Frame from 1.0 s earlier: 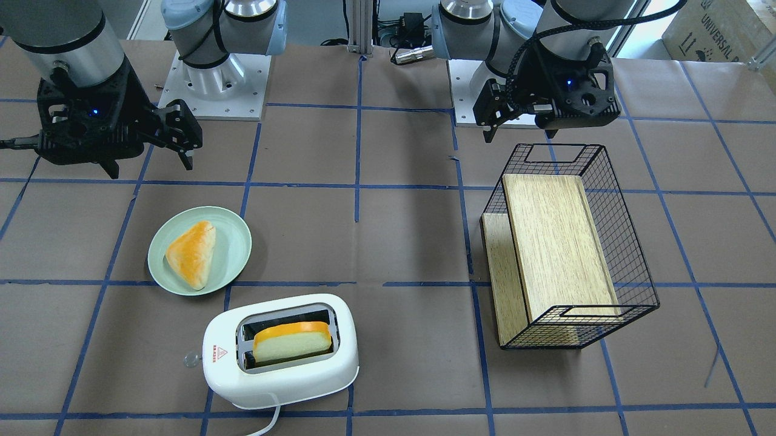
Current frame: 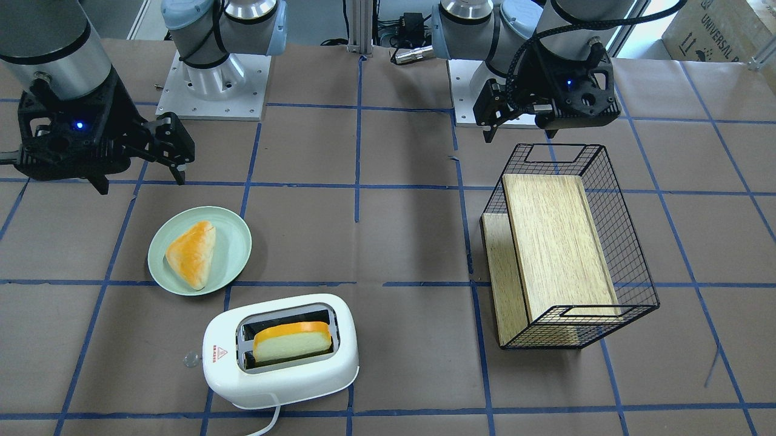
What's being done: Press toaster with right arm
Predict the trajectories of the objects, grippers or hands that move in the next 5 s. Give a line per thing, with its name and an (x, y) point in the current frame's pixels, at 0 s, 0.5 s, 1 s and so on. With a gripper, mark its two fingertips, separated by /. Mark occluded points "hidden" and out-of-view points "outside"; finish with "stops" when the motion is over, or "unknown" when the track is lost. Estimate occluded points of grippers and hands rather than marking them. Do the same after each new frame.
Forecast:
left gripper: (182, 183)/(103, 194) (158, 228)/(107, 238) (134, 272)/(110, 282) (122, 311)/(119, 319) (146, 328)/(144, 336) (171, 346)/(170, 353) (187, 357)/(187, 364) (194, 360)/(194, 367) (199, 363)/(199, 370) stops

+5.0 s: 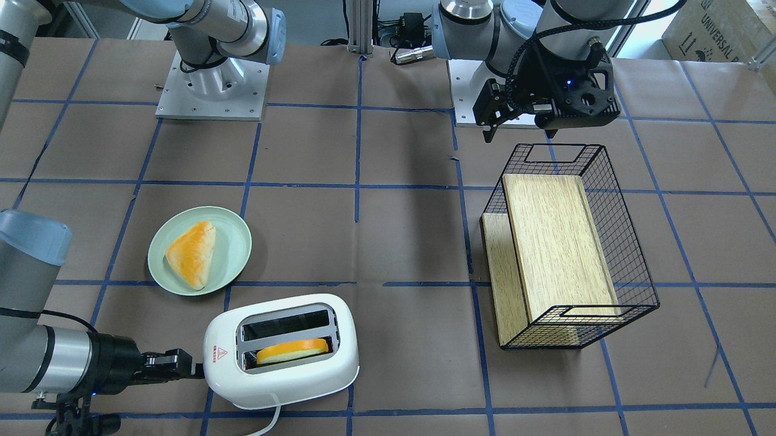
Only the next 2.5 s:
left gripper: (202, 367)/(202, 374) (172, 382)/(170, 391) (147, 371)/(102, 392) (172, 270)/(95, 291) (185, 198)/(104, 216) (187, 151)/(112, 165)

